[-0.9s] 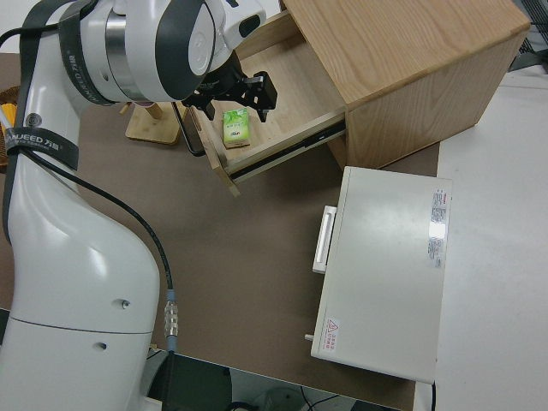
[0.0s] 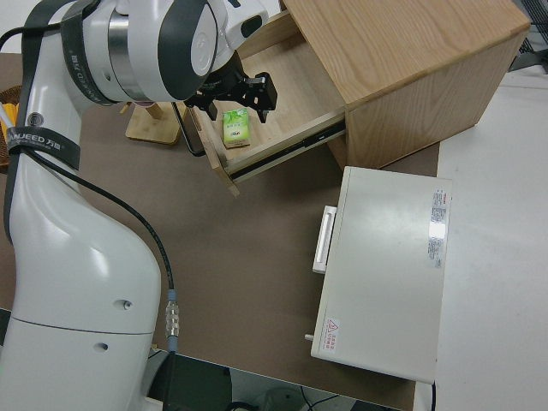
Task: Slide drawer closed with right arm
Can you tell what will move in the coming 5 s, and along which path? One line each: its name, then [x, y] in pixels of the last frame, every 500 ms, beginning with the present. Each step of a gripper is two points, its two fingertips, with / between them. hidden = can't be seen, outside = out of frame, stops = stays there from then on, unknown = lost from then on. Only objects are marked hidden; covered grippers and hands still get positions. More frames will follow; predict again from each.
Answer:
wooden drawer with black handle: [261, 97] [261, 97] [261, 97] [261, 97] [261, 97] [261, 97] [261, 97] [261, 97] [261, 97] [277, 89] [300, 78]
small green carton: [236, 128] [236, 128] [236, 128] [236, 128] [236, 128] [236, 128] [236, 128] [236, 128] [236, 128] [252, 120] [276, 109]
black robot gripper: [213, 119]/[264, 122] [226, 124]/[251, 125] [235, 128]/[239, 129] [226, 131]/[230, 132] [189, 136]/[194, 135] [149, 142]/[155, 138] [126, 145]/[132, 141] [146, 145]/[152, 141] [166, 145]/[173, 141] [190, 136]/[197, 134] [219, 129]/[227, 127]

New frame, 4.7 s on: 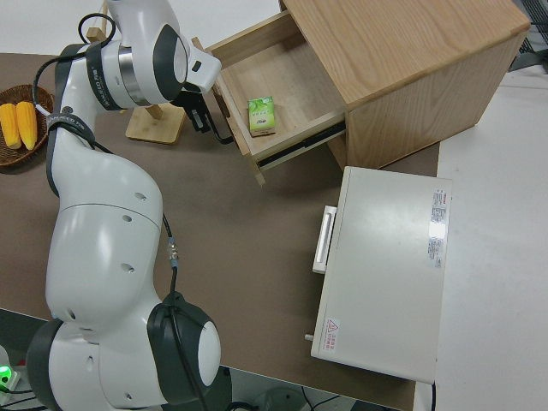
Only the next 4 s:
wooden drawer with black handle: [286, 85] [313, 73] [340, 60] [359, 52] [367, 48] stops
small green carton: [261, 116] [289, 103] [316, 90] hidden hidden hidden hidden hidden hidden
black robot gripper: [201, 132]/[209, 130] [234, 126]/[242, 123] [267, 120]/[275, 117] [290, 118]/[299, 115] [285, 116]/[292, 113] [245, 108]/[251, 107] [214, 105]/[221, 105] [206, 112]/[227, 113] [198, 119]/[232, 122]

